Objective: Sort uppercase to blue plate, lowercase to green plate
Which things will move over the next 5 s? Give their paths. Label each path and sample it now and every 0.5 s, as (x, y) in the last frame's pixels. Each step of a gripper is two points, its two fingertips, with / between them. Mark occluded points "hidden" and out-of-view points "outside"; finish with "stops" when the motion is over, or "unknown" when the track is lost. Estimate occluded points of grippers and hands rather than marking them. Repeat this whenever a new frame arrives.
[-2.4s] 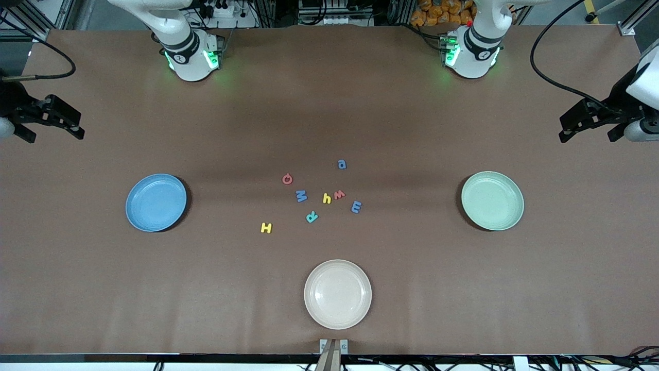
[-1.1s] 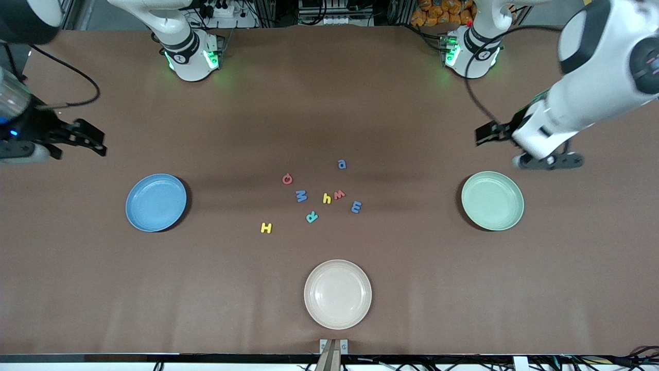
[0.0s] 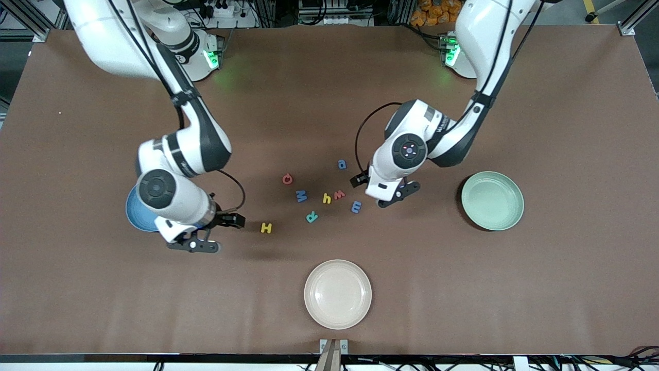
robot's left gripper: (359, 181)/(383, 169) (338, 178)/(359, 163) (333, 172)/(353, 159) (337, 172)/(351, 162) (337, 171)/(349, 163) stops
robot's right gripper: (207, 222)/(237, 225) (229, 229)/(256, 234) (246, 230)/(273, 235) (251, 227)/(277, 232) (251, 226)/(277, 231) (251, 226)/(276, 231) (257, 228)/(271, 230) (247, 232)/(257, 234) (200, 231)/(210, 233) (162, 221)/(172, 222) (147, 215)/(159, 215)

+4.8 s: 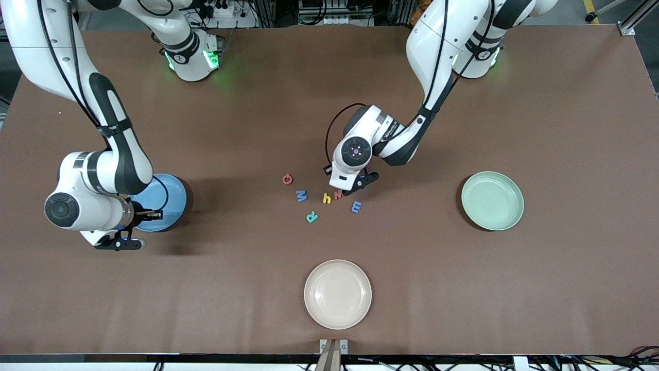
robot's left gripper: (336, 167)/(346, 161) (337, 166)/(344, 163) (345, 166)/(352, 162) (400, 177)/(407, 174) (458, 183)/(466, 180) (461, 177)/(469, 175) (478, 182)/(487, 181) (474, 192)/(491, 190) (451, 193)/(478, 185) (409, 196)/(430, 178) (391, 210)/(403, 185)
robot's right gripper: (150, 216)/(160, 216) (139, 214)/(163, 214) (154, 215)/(182, 215) (200, 212)/(227, 216) (248, 214)/(272, 227) (284, 215)/(302, 235) (303, 212)/(317, 233) (304, 207)/(318, 229) (306, 205)/(319, 227) (310, 212)/(318, 224) (304, 221)/(308, 228)

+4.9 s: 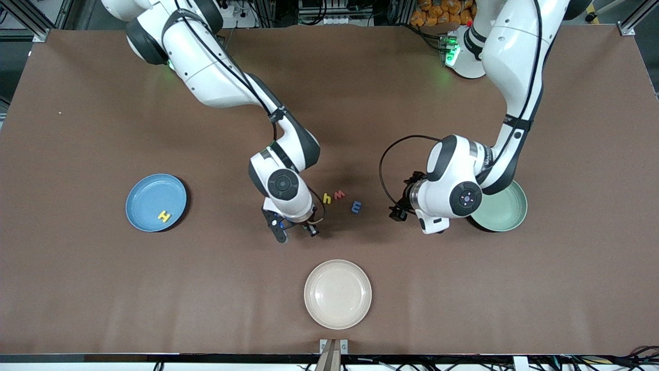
robot's left gripper: (392, 208)/(406, 183) (377, 215)/(384, 187) (345, 207)/(351, 180) (342, 206)/(348, 181) (336, 209)/(341, 185) (337, 214)/(341, 190) (331, 201)/(337, 178) (332, 201)/(338, 178) (338, 202)/(345, 179) stops
robot's right gripper: (307, 219)/(311, 226) (255, 229)/(260, 236) (213, 220)/(220, 225) (170, 208)/(178, 212) (146, 196)/(158, 200) (143, 195)/(169, 204) (148, 196)/(174, 204) stops

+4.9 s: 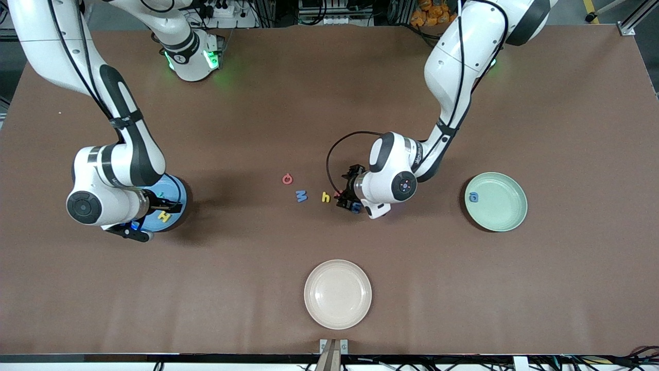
red lowercase m: (340, 195) (340, 195) (341, 195) (340, 193) (339, 192) (340, 190) (341, 189) (341, 187) (354, 183) (392, 181) (443, 178)
robot's left gripper: (337, 198)/(343, 178) (337, 199)/(344, 181) (338, 204)/(345, 186) (338, 198)/(344, 181) (336, 194)/(342, 179) (337, 194)/(342, 182) (338, 192)/(341, 184) (338, 191)/(341, 184) (343, 187)/(347, 180) (386, 180)/(391, 174) (440, 180)/(446, 174)
robot's right gripper: (151, 196)/(177, 204) (151, 196)/(177, 204) (152, 197)/(179, 204) (153, 197)/(179, 205) (155, 197)/(181, 205) (157, 198)/(184, 205) (177, 198)/(203, 207) (189, 200)/(215, 209) (208, 201)/(234, 209) (251, 197)/(279, 199) (289, 193)/(315, 185)

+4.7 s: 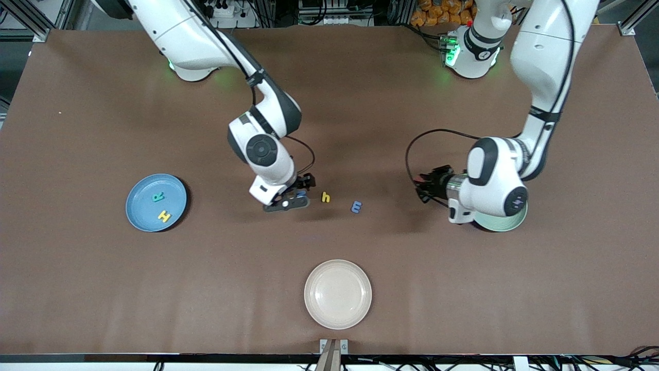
red lowercase m: (420, 181) (460, 178) (485, 184) (491, 185) hidden hidden (491, 185) stops
robot's left gripper: (414, 183)/(419, 177) (457, 176)/(463, 171) (487, 176)/(494, 171) (482, 188)/(501, 178) (446, 190)/(465, 173) (403, 189)/(417, 166) (361, 208)/(371, 183) (336, 220)/(343, 195) (325, 217)/(330, 193) (321, 212)/(326, 191) (319, 209)/(324, 189)
robot's right gripper: (280, 193)/(306, 188) (284, 198)/(309, 189) (288, 202)/(312, 193) (293, 202)/(308, 196) (291, 204)/(301, 201) (227, 229)/(237, 229) (168, 221)/(179, 224) (146, 214)/(163, 219) (140, 210)/(171, 217) (144, 211)/(174, 218) (146, 214)/(177, 219)

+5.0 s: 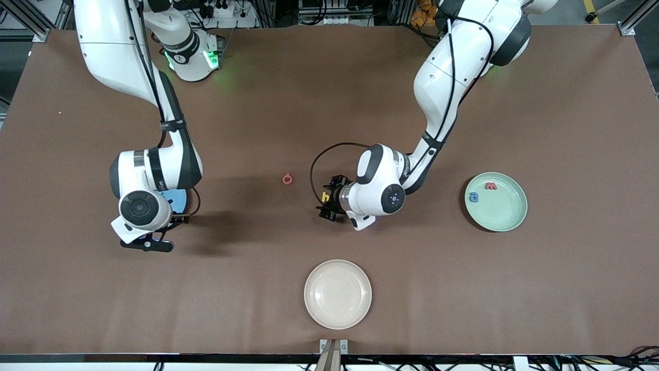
yellow lowercase h: (325, 197) (325, 196) (325, 197) (326, 196) (327, 194) (327, 193) (327, 191) (347, 185) (376, 176) (408, 168) (442, 164)
robot's left gripper: (318, 208)/(324, 189) (319, 204)/(327, 185) (323, 206)/(330, 188) (322, 203)/(329, 186) (323, 200)/(327, 189) (323, 198)/(327, 190) (324, 196)/(327, 189) (327, 193)/(331, 186) (360, 181)/(365, 175) (405, 168)/(410, 163) (442, 165)/(448, 161)
robot's right gripper: (146, 214)/(177, 219) (139, 213)/(171, 218) (133, 215)/(166, 220) (133, 208)/(167, 213) (129, 196)/(162, 202) (122, 196)/(154, 200) (122, 201)/(155, 204) (107, 200)/(139, 201) (143, 195)/(174, 195) (208, 186)/(237, 188) (237, 178)/(263, 187)

